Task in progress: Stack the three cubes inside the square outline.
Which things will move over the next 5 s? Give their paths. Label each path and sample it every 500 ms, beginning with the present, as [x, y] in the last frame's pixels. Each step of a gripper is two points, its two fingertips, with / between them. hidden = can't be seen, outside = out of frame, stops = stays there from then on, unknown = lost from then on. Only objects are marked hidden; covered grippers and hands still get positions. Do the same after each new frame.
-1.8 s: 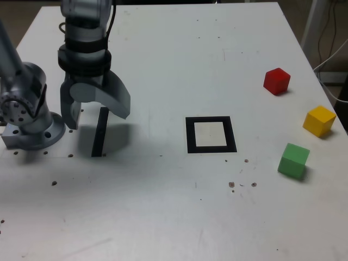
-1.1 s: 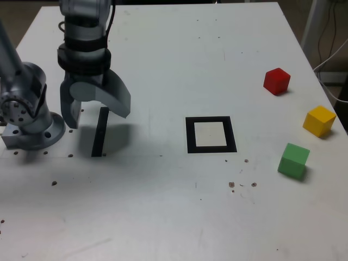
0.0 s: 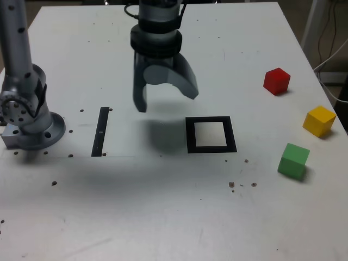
red cube: [277, 82] [277, 82] [277, 82] [277, 82] [277, 82] [277, 82] [275, 81] [271, 79] [253, 79] [217, 85] [207, 104]
gripper: [192, 108]/[145, 105] [227, 104]/[182, 101] [264, 92]/[221, 93] [284, 79]/[244, 86] [292, 75]/[256, 85] [295, 84]/[265, 93] [277, 90]/[266, 94] [277, 88]/[266, 92] [264, 83]/[252, 86] [225, 93]/[211, 93] [216, 112]/[201, 112]

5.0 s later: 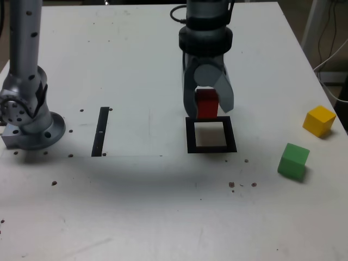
red cube: [207, 104] [209, 115] [209, 123] [209, 127] stops
gripper: [216, 112]/[201, 112] [219, 123]/[204, 122] [215, 133]/[200, 132] [244, 135]/[197, 133] [241, 131]/[193, 130] [238, 104]/[189, 105] [278, 102]/[227, 102] [313, 105]/[261, 106] [340, 111]/[286, 112] outside/[297, 120] outside/[300, 121]

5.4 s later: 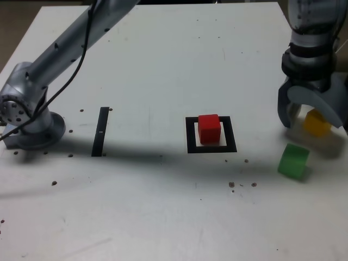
yellow cube: [319, 121] [319, 121] [318, 122] [317, 124] [304, 116] [267, 96] [231, 76] [213, 93] [208, 100] [210, 109] [212, 114]
gripper: [342, 134]/[298, 123] [330, 129]/[304, 122] [332, 135]/[308, 128] [330, 138]/[310, 131] [331, 138]/[310, 132] [316, 113]/[294, 108] [248, 87]/[227, 85] [229, 102]/[207, 104] [224, 108]/[202, 111] [225, 117]/[203, 119] [234, 119]/[203, 121]

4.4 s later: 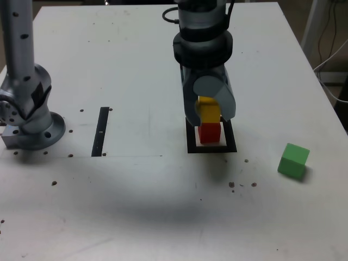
yellow cube: [209, 108] [212, 113] [213, 115] stops
green cube: [294, 161] [294, 161] [294, 161] [294, 161] [294, 161] [294, 161] [294, 161] [293, 161] [291, 161] [280, 152] [257, 126]
gripper: [225, 116]/[203, 118] [228, 119]/[204, 121] [247, 118]/[198, 120] [247, 103]/[195, 105] [285, 106]/[227, 103] [320, 140]/[261, 125] [330, 169]/[274, 148] [311, 179]/[279, 166] [294, 171]/[278, 164] [295, 170]/[278, 164] [286, 145]/[269, 139]

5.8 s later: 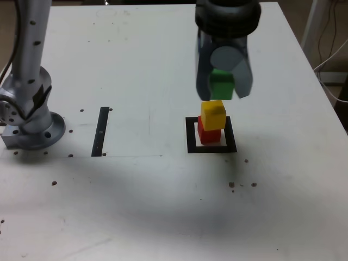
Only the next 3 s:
green cube: [221, 84] [212, 90] [215, 97] [215, 100] stops
gripper: [231, 93]/[214, 92] [219, 99]/[202, 98] [222, 106]/[206, 105] [253, 107]/[201, 104] [248, 94]/[195, 93] [209, 82]/[156, 80] [157, 89]/[106, 84]

